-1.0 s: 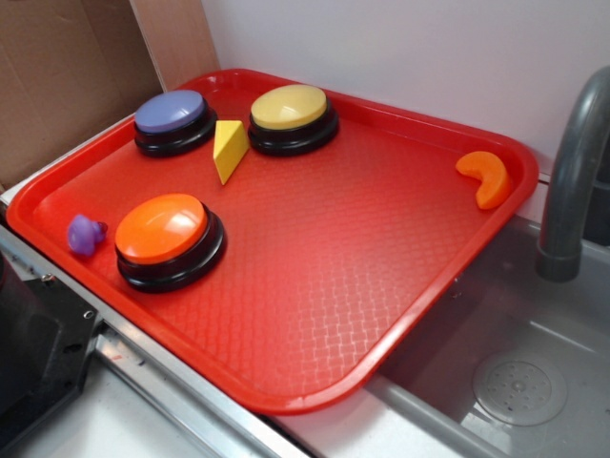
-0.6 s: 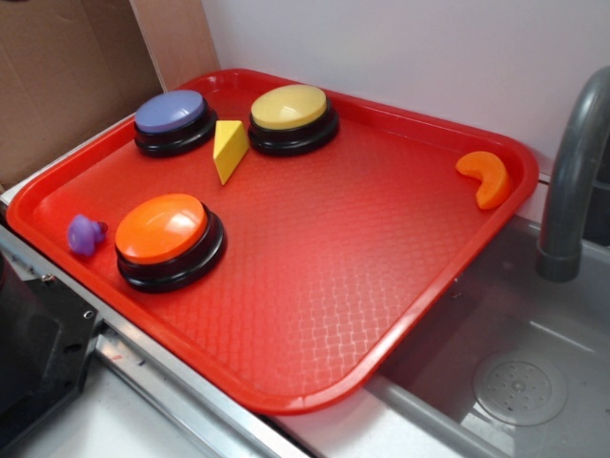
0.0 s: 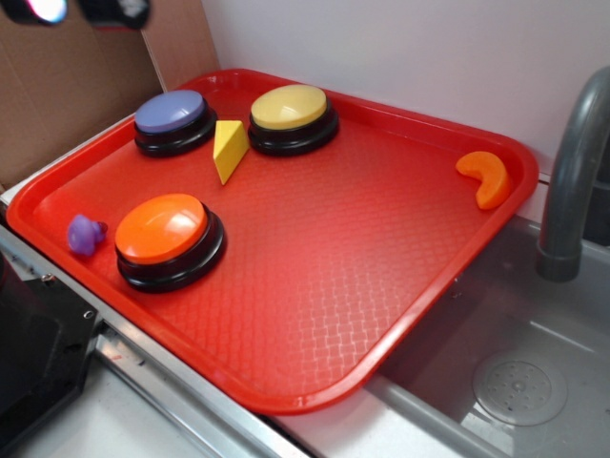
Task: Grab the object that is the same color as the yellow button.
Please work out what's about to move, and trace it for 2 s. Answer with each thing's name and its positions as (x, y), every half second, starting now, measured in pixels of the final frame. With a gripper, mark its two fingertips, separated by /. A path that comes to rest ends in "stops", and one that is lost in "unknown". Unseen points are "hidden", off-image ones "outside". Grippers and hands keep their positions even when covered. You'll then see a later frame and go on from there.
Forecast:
robot's right gripper: (67, 28)/(136, 29) (142, 90)/(214, 82) (182, 144)/(248, 137) (195, 168)/(256, 159) (202, 162)/(237, 156)

